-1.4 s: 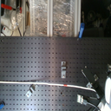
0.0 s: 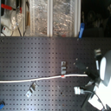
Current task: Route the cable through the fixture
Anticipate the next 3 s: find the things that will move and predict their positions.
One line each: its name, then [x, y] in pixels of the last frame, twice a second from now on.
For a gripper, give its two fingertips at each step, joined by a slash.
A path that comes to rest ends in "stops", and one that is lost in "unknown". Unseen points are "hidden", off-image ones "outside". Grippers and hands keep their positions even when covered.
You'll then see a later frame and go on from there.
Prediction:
white cable with red marker: [48, 78] [47, 78] [46, 78] [46, 78] [45, 78] stops
robot's right gripper: [91, 78]/[91, 77] [88, 80]/[88, 79] [88, 79]/[88, 78] [87, 77]/[87, 76] [87, 79]/[87, 78] [87, 80]/[87, 79] [86, 82]/[87, 81]

